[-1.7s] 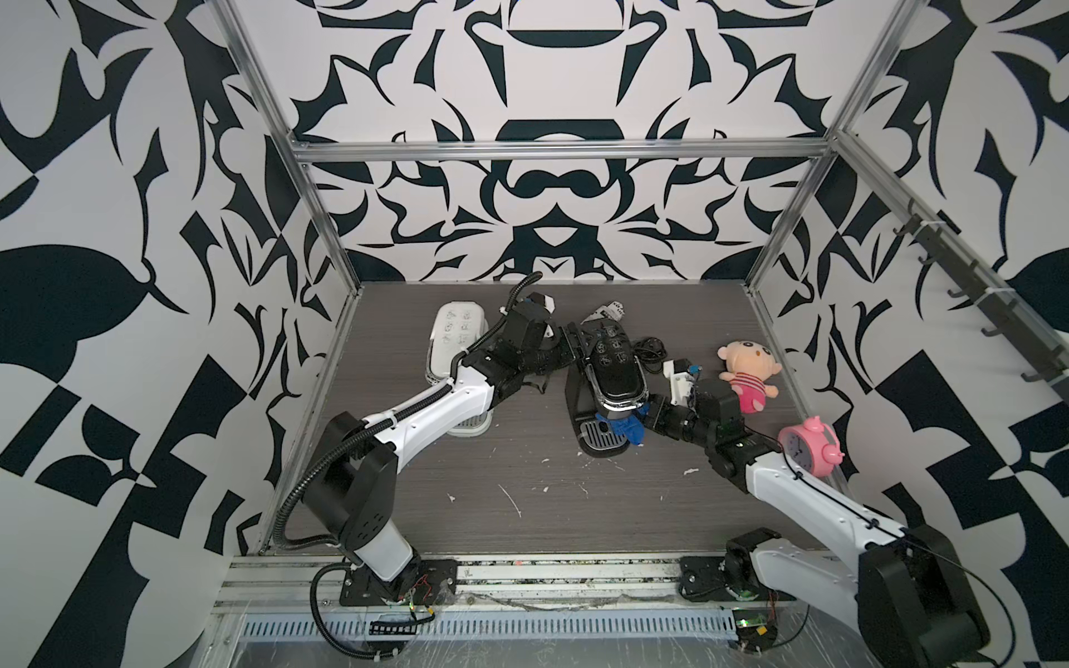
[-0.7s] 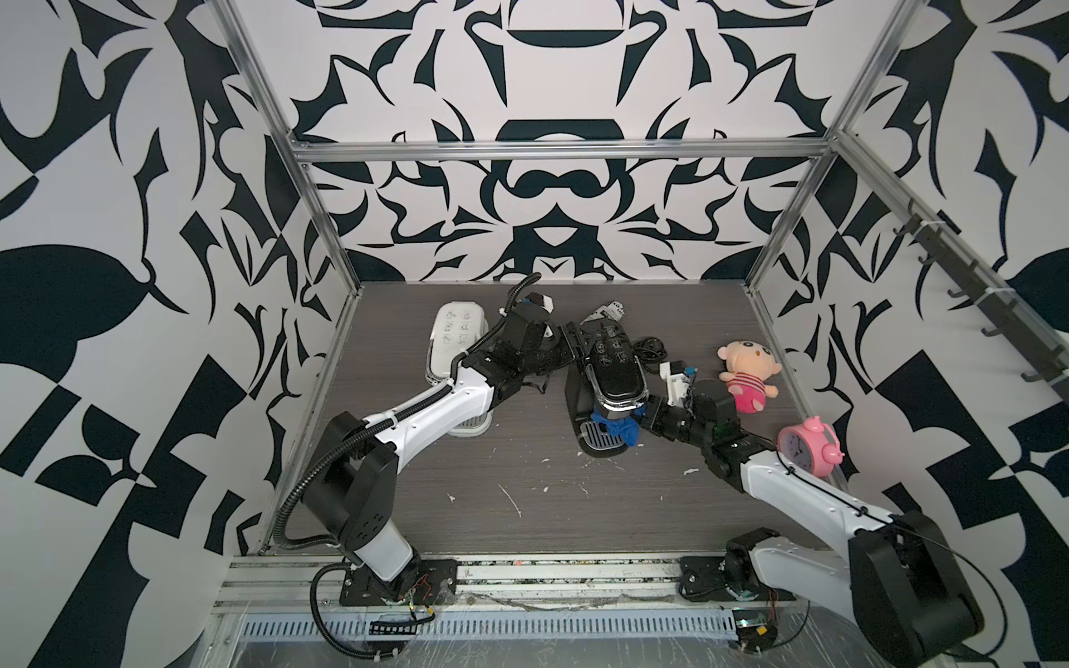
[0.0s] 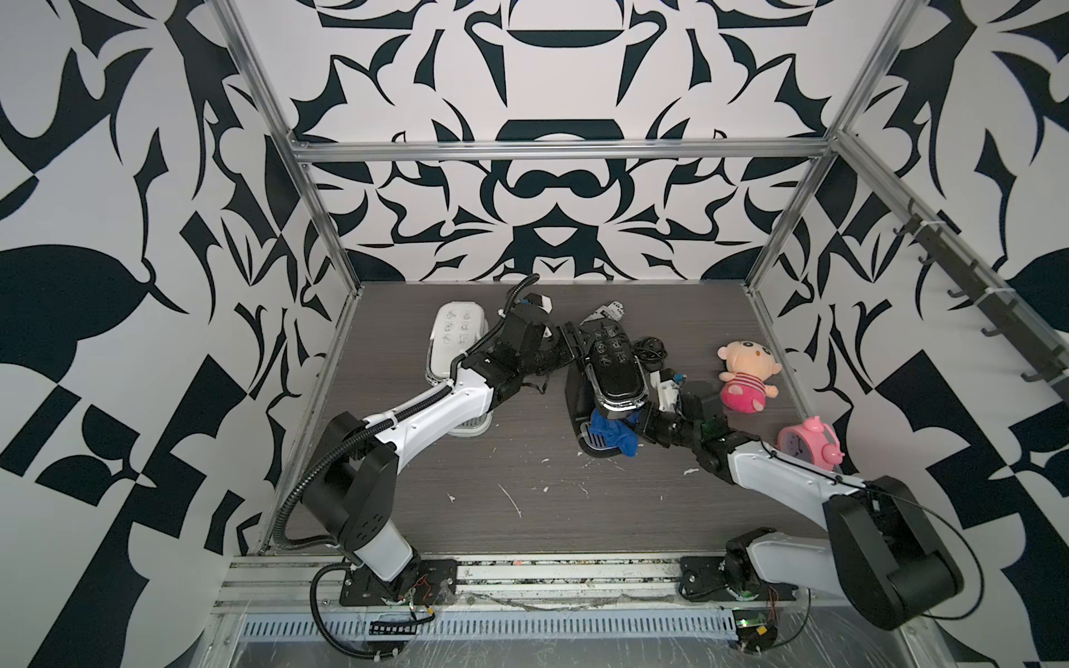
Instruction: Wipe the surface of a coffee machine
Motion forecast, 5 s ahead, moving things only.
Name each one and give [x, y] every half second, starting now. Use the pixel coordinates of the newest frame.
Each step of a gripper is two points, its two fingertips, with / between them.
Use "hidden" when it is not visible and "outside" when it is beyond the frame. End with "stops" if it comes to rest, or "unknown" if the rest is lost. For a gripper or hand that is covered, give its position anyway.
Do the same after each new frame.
blue cloth: [615, 431] [618, 433] [611, 434] [594, 433] [587, 427] [591, 423] [588, 426] [588, 428] [591, 432] [606, 436] [609, 440]
right gripper: [630, 419]/[628, 428] [631, 423]/[629, 431] [623, 425]/[621, 434] [607, 426]/[604, 435] [600, 421]/[597, 429] [608, 420]/[605, 429] [605, 422]/[601, 431] [607, 427]/[603, 435] [607, 428]/[604, 436] [618, 428]/[615, 437] [618, 432]/[615, 440]

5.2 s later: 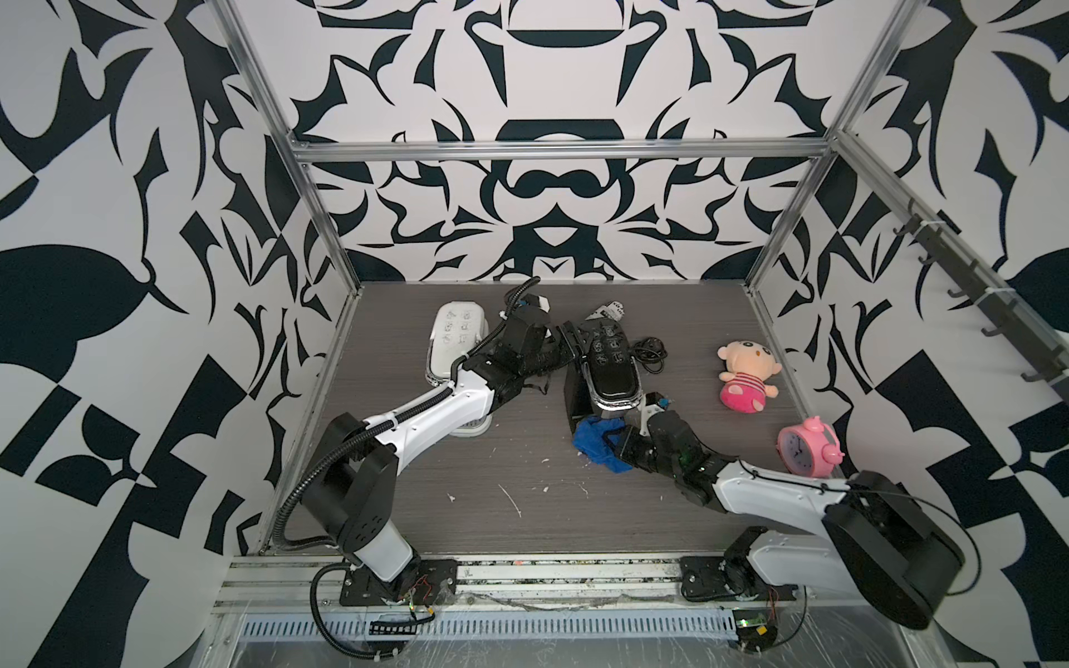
blue cloth: [601, 443] [618, 437] [617, 436] [603, 436] [589, 439] [598, 436] [595, 441] [623, 433] [637, 417] [650, 405] [648, 434]
right gripper: [610, 434]/[606, 443] [628, 426]/[624, 434] [628, 425]/[625, 434] [620, 429]/[616, 437] [599, 431]/[596, 439] [618, 429]/[615, 438] [606, 433]/[603, 441] [633, 421]/[630, 429] [644, 406]/[641, 414] [652, 394]/[649, 403] [649, 421]/[647, 430]

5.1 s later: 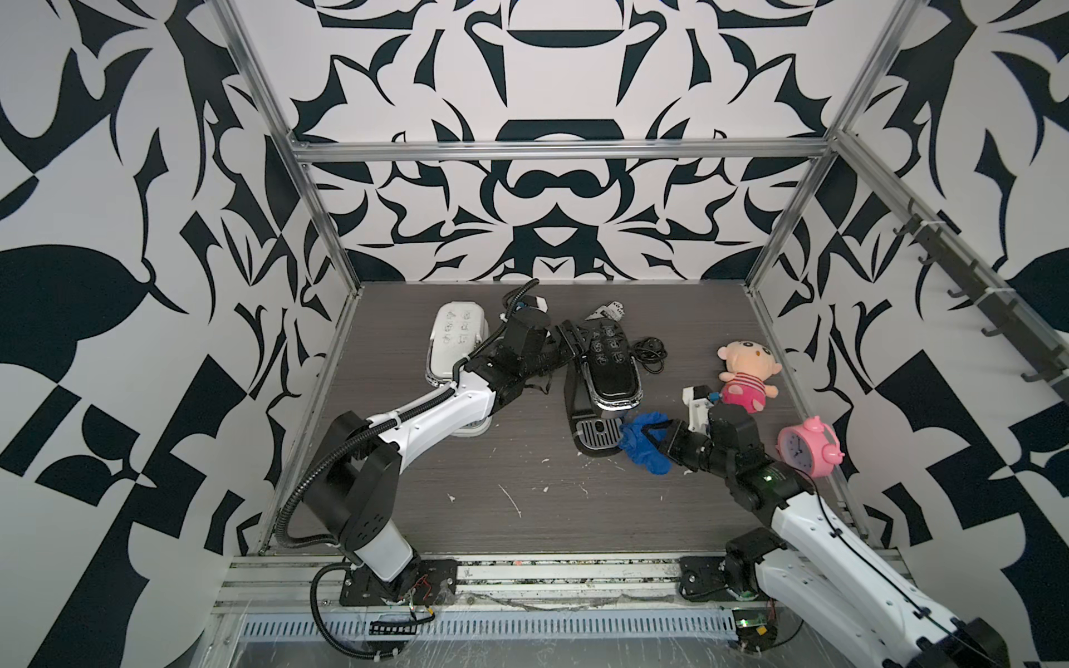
blue cloth: [646, 441] [638, 376] [608, 419] [615, 431] [630, 425] [618, 430] [596, 441] [601, 427] [643, 423] [658, 404] [637, 413]
right gripper: [648, 428]/[646, 436] [646, 369]/[643, 377] [618, 417]/[615, 426] [625, 427]/[623, 435] [641, 421]/[637, 429] [628, 424]/[625, 431] [607, 435]/[603, 443] [614, 426]/[609, 433] [656, 422]/[651, 429] [670, 401]/[665, 409] [647, 402]/[645, 410]

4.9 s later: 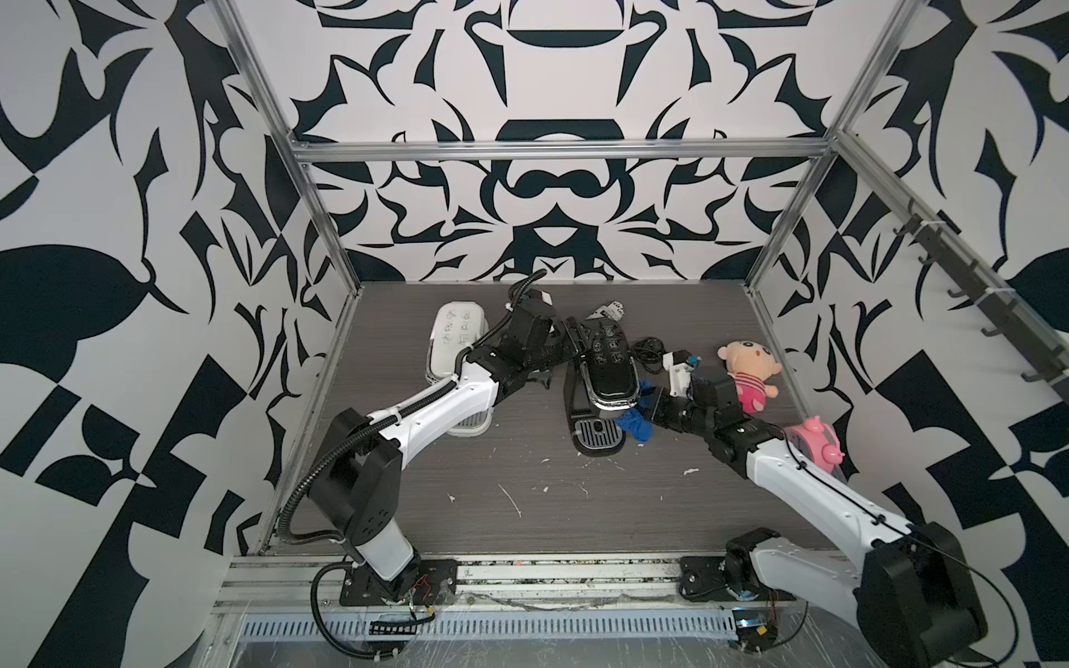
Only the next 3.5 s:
blue cloth: [636, 414] [639, 409] [643, 409] [670, 423] [665, 448] stops
left gripper: [573, 319]/[583, 347] [572, 321]/[581, 351] [573, 322]/[581, 351] [534, 311]/[548, 344] [449, 359]/[459, 392] [359, 389]/[384, 428] [374, 377]/[386, 396] [368, 411]/[389, 429]
right gripper: [646, 402]/[645, 411] [648, 397]/[646, 406] [646, 396]/[643, 404] [676, 407]/[675, 417] [658, 399]/[653, 423] [688, 404]/[688, 426] [680, 369]/[675, 396] [671, 399]/[671, 421]

